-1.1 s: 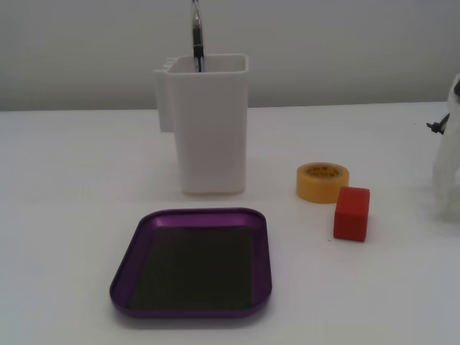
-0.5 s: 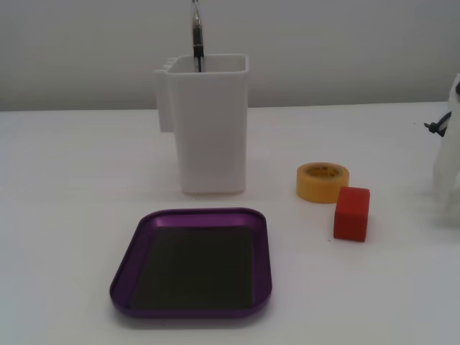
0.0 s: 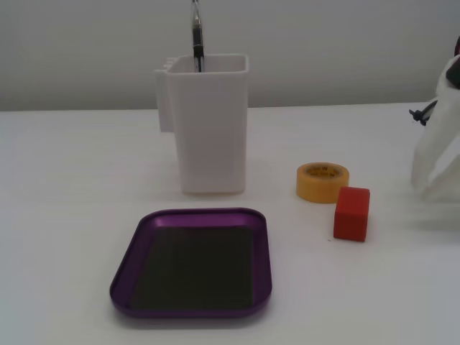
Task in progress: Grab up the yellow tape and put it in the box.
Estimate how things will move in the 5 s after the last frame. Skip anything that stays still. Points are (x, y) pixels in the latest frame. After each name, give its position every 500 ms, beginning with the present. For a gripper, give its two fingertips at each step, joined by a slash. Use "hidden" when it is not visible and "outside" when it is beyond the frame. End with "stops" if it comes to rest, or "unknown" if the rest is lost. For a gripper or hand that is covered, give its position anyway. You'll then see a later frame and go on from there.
yellow tape roll: (323, 183) (323, 183) (323, 183) (323, 183) (329, 182) (354, 175) (387, 10) (313, 71) (255, 141) (215, 184) (210, 206)
white robot gripper: (415, 187)/(424, 199) (362, 129)/(394, 160) (348, 137)/(399, 156) (331, 166)/(384, 177) (331, 186)/(379, 197) (361, 180)/(384, 188) outside (321, 73)/(342, 109) (264, 144)/(286, 166) (224, 188)/(248, 203) (216, 205)/(247, 217)

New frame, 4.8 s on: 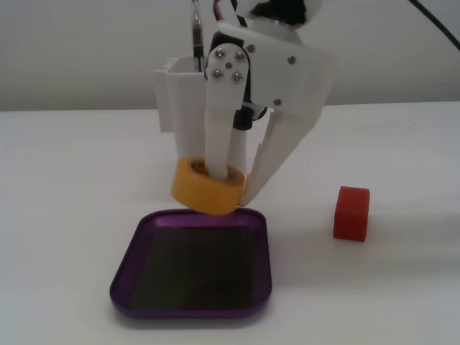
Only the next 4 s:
yellow tape roll: (208, 186) (214, 236) stops
white robot gripper: (217, 190)/(241, 206) (213, 229)/(257, 234) outside outside outside outside (418, 187)/(432, 200) stops

